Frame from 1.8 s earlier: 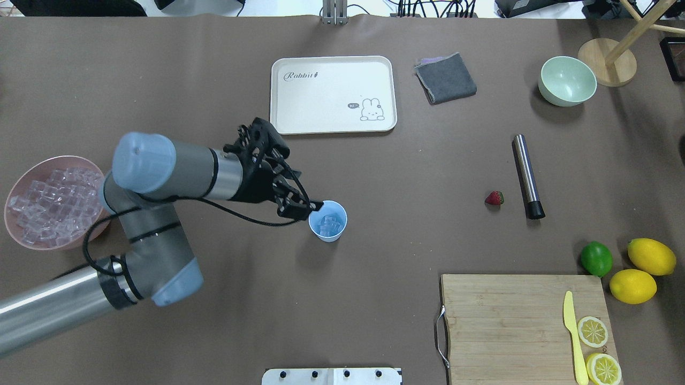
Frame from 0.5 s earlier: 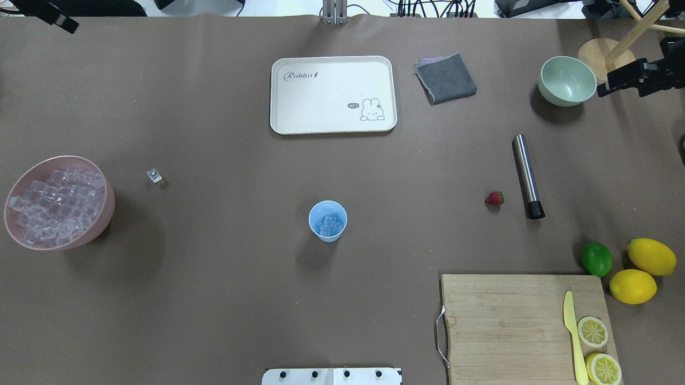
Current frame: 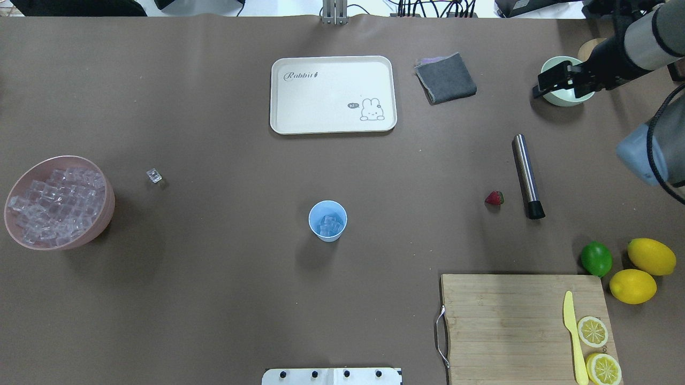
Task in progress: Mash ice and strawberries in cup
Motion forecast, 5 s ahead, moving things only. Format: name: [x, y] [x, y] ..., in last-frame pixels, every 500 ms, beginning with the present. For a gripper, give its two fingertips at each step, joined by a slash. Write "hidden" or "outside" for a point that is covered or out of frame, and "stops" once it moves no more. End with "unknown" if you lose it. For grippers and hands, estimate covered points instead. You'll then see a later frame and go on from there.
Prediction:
red strawberry: [495, 199] [495, 199] [495, 199] hidden hidden hidden hidden hidden [369, 156] [361, 167] [346, 188]
robot's right gripper: [534, 95]/[572, 94] [490, 153]/[527, 148] [479, 191]/[515, 182] [475, 206]/[508, 196] [477, 210]/[506, 201] [484, 201]/[496, 198] [474, 181]/[486, 177] [433, 158]/[445, 154] [388, 158]/[401, 153] [345, 183]/[358, 178] [330, 212]/[343, 206]

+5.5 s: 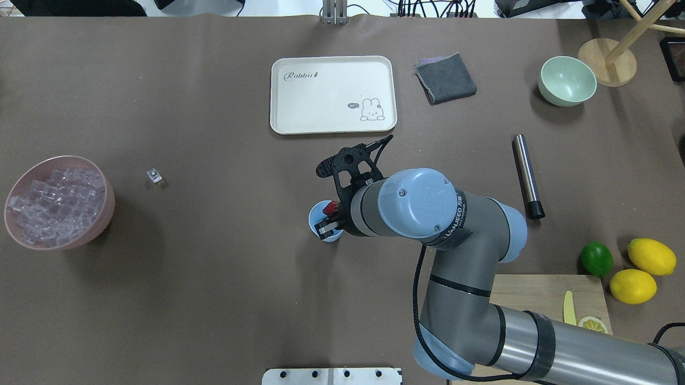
red strawberry: [331, 209] [326, 218] stops
steel muddler with black tip: [528, 176] [528, 176] [528, 176] hidden hidden [528, 176] [528, 176] [528, 176] [528, 176] [528, 174] [520, 149]
robot's right gripper: [329, 223]/[341, 217] [325, 227]/[346, 215] [325, 213]/[363, 194] [397, 151]/[434, 139] [481, 112]/[521, 110] [512, 124]/[552, 124] [509, 143]/[548, 141] [508, 154]/[546, 152] [508, 158]/[537, 156] [515, 157]/[526, 156] [507, 130]/[518, 129]

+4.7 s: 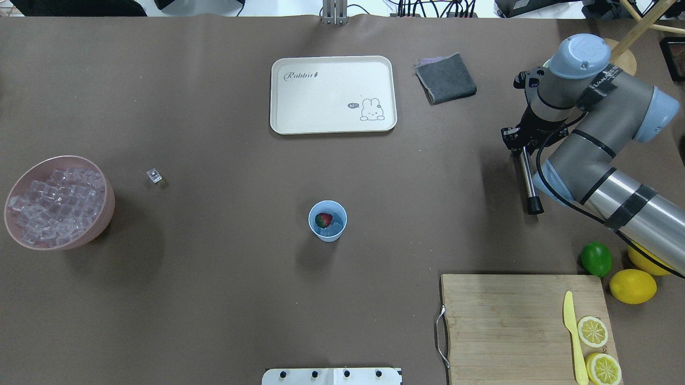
steel muddler with black tip: [528, 172] [516, 139] [487, 97] [441, 84] [378, 94] [352, 107] [340, 133] [330, 163] [326, 180] [326, 188] [324, 193]
robot's right gripper: [514, 152]/[525, 152] [501, 118]/[513, 117] [474, 72]/[486, 71] [431, 56]/[444, 54] [366, 68]/[380, 65] [331, 88]/[345, 86] [309, 126]/[324, 123] [315, 147]/[331, 144] [315, 161]/[330, 158] [316, 167]/[331, 163] [314, 172]/[329, 169]

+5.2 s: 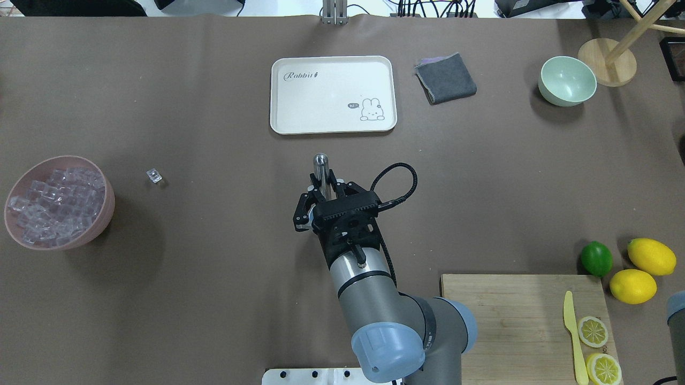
steel muddler with black tip: [323, 195] [322, 193] [321, 183] [320, 181] [325, 179] [354, 141] [384, 104] [466, 104] [528, 134] [534, 150] [521, 151]
robot's right gripper: [313, 174]/[327, 171] [311, 171]/[326, 168] [310, 156]/[325, 153] [310, 160]/[324, 156] [306, 165]/[320, 161] [307, 134]/[321, 130] [373, 78]/[386, 75] [463, 78]/[474, 77] [519, 113]/[529, 113] [525, 130]/[535, 131] [508, 132]/[519, 133]

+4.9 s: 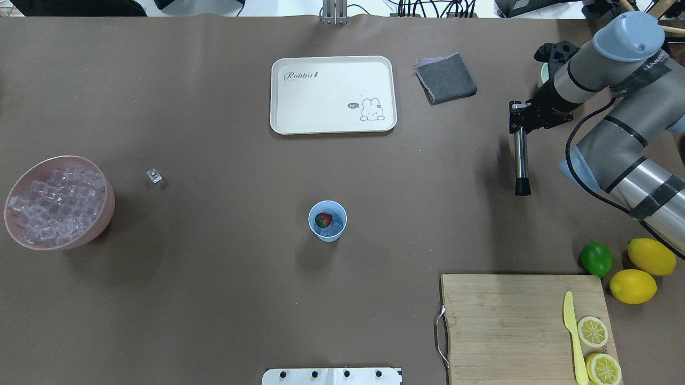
steel muddler with black tip: [520, 150] [523, 161] [523, 168] stops
robot's right gripper: [511, 131]/[522, 132] [511, 144]/[521, 144] [510, 149]/[520, 149] [504, 143]/[533, 143] [528, 107]/[565, 109] [605, 68]/[645, 61] [650, 62]/outside [660, 72]/outside [654, 82]/outside [648, 85]/outside [654, 80]/outside

